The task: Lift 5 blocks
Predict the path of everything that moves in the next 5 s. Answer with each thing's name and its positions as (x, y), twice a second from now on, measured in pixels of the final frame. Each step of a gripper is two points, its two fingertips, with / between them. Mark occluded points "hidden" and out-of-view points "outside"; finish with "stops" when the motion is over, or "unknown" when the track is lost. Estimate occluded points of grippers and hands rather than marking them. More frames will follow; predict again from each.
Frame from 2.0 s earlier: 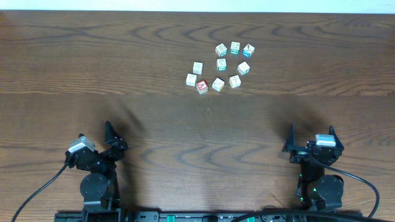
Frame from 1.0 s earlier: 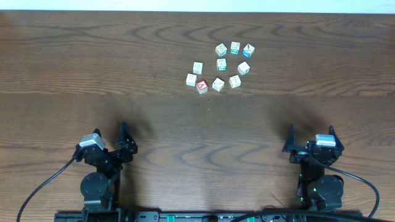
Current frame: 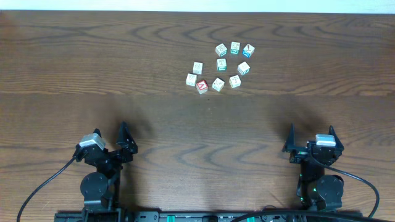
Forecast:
robot's left gripper: (99, 123)/(125, 120) (99, 123)/(125, 120) (99, 123)/(125, 120) (99, 123)/(125, 120) (99, 123)/(125, 120) (99, 123)/(125, 120) (99, 123)/(125, 120) (103, 124)/(129, 121) (108, 126)/(134, 121) (127, 104)/(151, 103) (157, 95)/(178, 96)
robot's right gripper: (292, 124)/(328, 126) (292, 124)/(328, 126) (292, 124)/(328, 126) (292, 124)/(327, 126) (281, 127)/(316, 124) (278, 128)/(311, 124) (274, 128)/(306, 124) (266, 116)/(296, 112) (263, 95)/(293, 89) (256, 88)/(284, 84) (256, 73)/(284, 69)

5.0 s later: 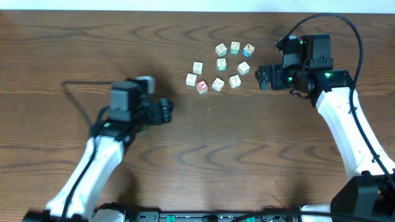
white block with blue side and hammer picture: (248, 51) (248, 51) hidden hidden hidden hidden hidden hidden (261, 81) (253, 101) (249, 125)
robot's left gripper: (157, 95)/(178, 96) (167, 83)/(190, 86) (165, 84)/(187, 85) (178, 90)/(200, 92) (177, 86)/(199, 88) (176, 86)/(199, 87) (176, 86)/(199, 87) (176, 85)/(199, 88) (180, 66)/(202, 72) (182, 69)/(203, 77) (187, 65)/(206, 72)
robot's right gripper: (256, 73)/(284, 69) (251, 56)/(277, 55) (245, 55)/(269, 54) (246, 57)/(269, 46) (244, 58)/(262, 49) (236, 57)/(251, 46) (242, 56)/(249, 51) (249, 54)/(253, 52) (265, 69)/(272, 68) (243, 103)/(249, 102) (245, 127)/(251, 126)

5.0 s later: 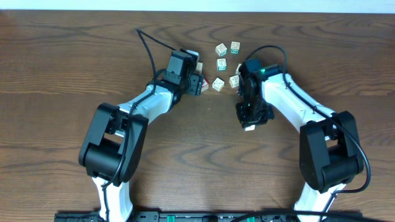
white block with blue side and hammer picture: (249, 125) (243, 133) hidden hidden hidden hidden hidden hidden hidden (234, 131) (234, 131)
white block with green side: hidden hidden hidden hidden (191, 80) (191, 80) (191, 80) (191, 80) (191, 80) (191, 75) (191, 72)
robot's left gripper: (187, 65)/(206, 72) (191, 62)/(205, 68) (188, 64)/(206, 71) (190, 51)/(212, 60) (195, 45)/(214, 53) (197, 51)/(212, 57) (197, 54)/(210, 59) (199, 58)/(207, 61) (199, 58)/(206, 61) (195, 48)/(202, 50) (188, 63)/(195, 65)
robot's right gripper: (245, 127)/(251, 126) (239, 135)/(245, 134) (238, 137)/(244, 136) (235, 136)/(242, 136) (231, 135)/(237, 134) (232, 136)/(238, 135) (232, 136)/(238, 135) (231, 136)/(239, 136) (223, 136)/(240, 135) (228, 121)/(257, 120) (246, 110)/(275, 111)

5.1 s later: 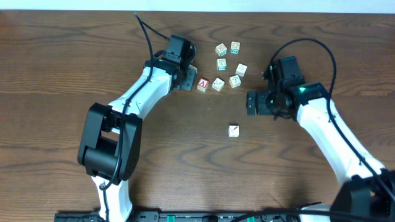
white block with teal side: (241, 70) (241, 70) (241, 70) (242, 70) (243, 70) (246, 75) (261, 85) (264, 102) (257, 125) (251, 130) (250, 130)
robot's left gripper: (187, 69)/(194, 71) (183, 83)/(191, 85) (210, 111)/(218, 114) (209, 114)/(217, 117) (206, 119)/(214, 122) (224, 125)/(232, 127) (223, 126)/(238, 129) (210, 117)/(232, 121) (192, 85)/(215, 88) (191, 79)/(213, 82) (180, 63)/(202, 66)
robot's right gripper: (248, 105)/(277, 105) (246, 84)/(272, 85) (235, 73)/(258, 74) (233, 71)/(252, 72) (242, 68)/(247, 68) (244, 74)/(249, 74) (257, 81)/(262, 81) (268, 110)/(274, 110) (255, 129)/(261, 129) (248, 130)/(253, 130) (246, 129)/(251, 129)

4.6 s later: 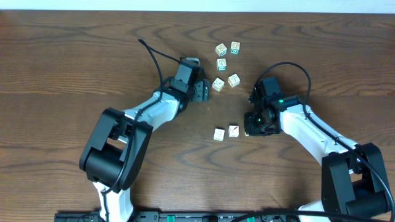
robot's left gripper: (190, 74)/(212, 77) (180, 63)/(202, 65) (183, 60)/(205, 63) (189, 59)/(199, 62) (184, 70)/(191, 71) (176, 93)/(183, 94) (195, 110)/(203, 111) (199, 116)/(206, 116) (201, 117)/(208, 118) (205, 124)/(212, 125) (211, 126)/(221, 127)
robot's right gripper: (248, 130)/(253, 130) (243, 129)/(254, 129) (239, 133)/(260, 133) (242, 117)/(263, 116) (242, 106)/(268, 104) (238, 99)/(260, 95) (235, 87)/(249, 82) (233, 86)/(248, 79) (236, 81)/(244, 78) (239, 84)/(244, 82) (245, 92)/(251, 90)

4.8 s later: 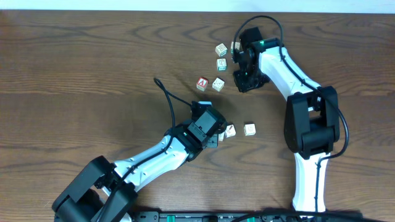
white block with teal side: (250, 129) (250, 129) (250, 129) (248, 129) (247, 129) (244, 129) (239, 129) stops
robot's left gripper: (213, 126)/(220, 126) (206, 126)/(226, 128) (192, 112)/(215, 112) (180, 107)/(203, 107) (177, 112)/(200, 112) (176, 115)/(199, 114) (178, 116)/(201, 114) (181, 117)/(204, 116) (181, 118)/(204, 116) (181, 118)/(204, 116) (191, 119)/(194, 118)
robot's right gripper: (242, 90)/(248, 88) (250, 90)/(257, 89) (264, 106)/(270, 105) (258, 136)/(264, 135) (254, 138)/(261, 138) (252, 134)/(259, 133) (247, 136)/(253, 134) (250, 132)/(256, 131) (249, 135)/(258, 133) (255, 142)/(262, 141) (268, 126)/(268, 126)

